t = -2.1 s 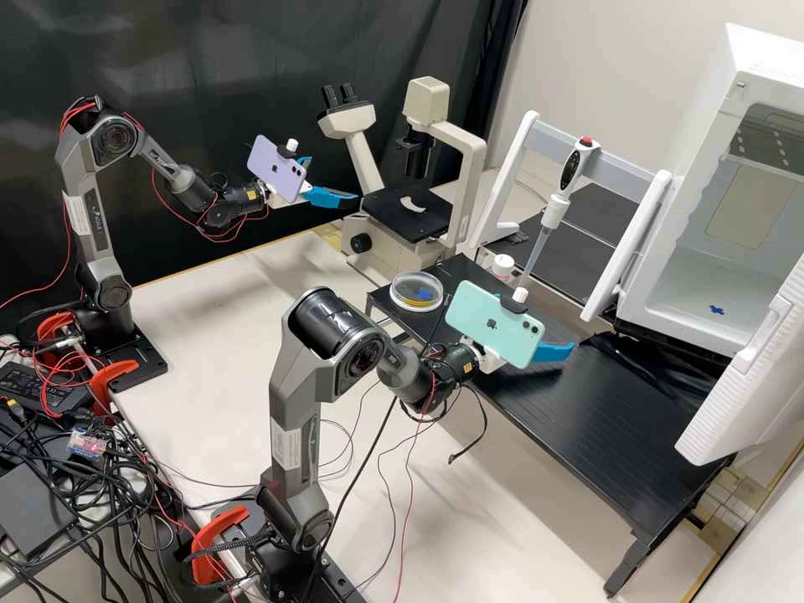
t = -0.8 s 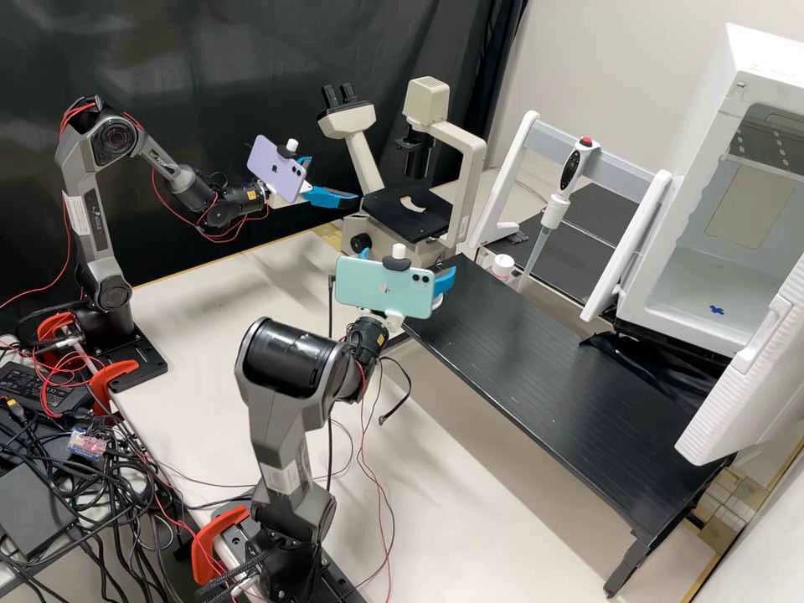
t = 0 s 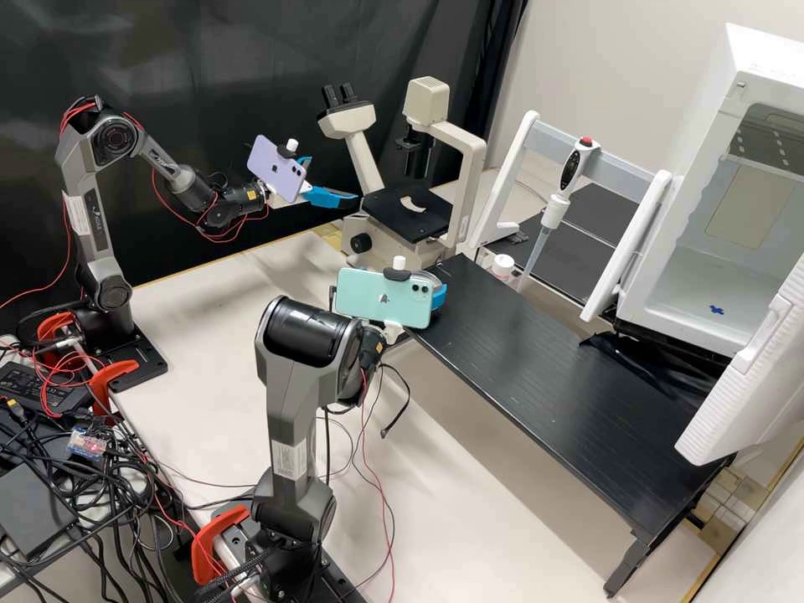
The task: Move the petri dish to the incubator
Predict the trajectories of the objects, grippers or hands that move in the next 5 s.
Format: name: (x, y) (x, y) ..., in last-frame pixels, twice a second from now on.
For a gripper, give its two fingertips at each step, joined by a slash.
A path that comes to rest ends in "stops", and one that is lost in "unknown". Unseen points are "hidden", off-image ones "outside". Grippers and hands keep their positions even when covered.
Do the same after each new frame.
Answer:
robot's right gripper: (446, 290)/(373, 271) (441, 281)/(365, 262) (452, 309)/(380, 286) (448, 298)/(374, 274) (442, 294)/(367, 272) (457, 311)/(385, 283) (453, 308)/(382, 282) (461, 308)/(391, 282) (449, 300)/(408, 285) stops

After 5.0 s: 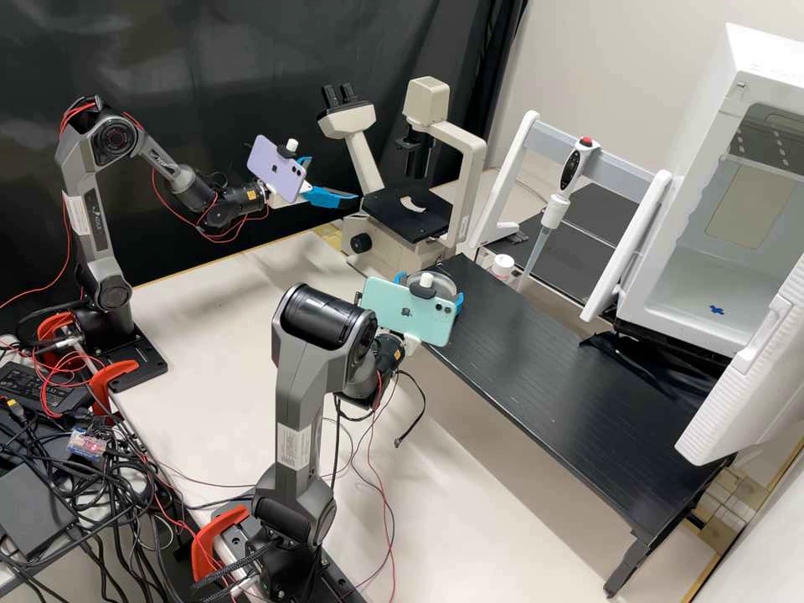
clear petri dish with yellow rim: (430, 290) (430, 293) (485, 315) (594, 333) (673, 331) (709, 321) (717, 313) (714, 308) stops
robot's right gripper: (453, 305)/(413, 289) (457, 305)/(416, 288) (518, 326)/(475, 303) (639, 351)/(596, 317) (708, 351)/(663, 314) (754, 337)/(710, 301) (766, 336)/(724, 302) (755, 325)/(713, 293) (749, 319)/(707, 289) (764, 332)/(693, 280) (757, 345)/(686, 293)

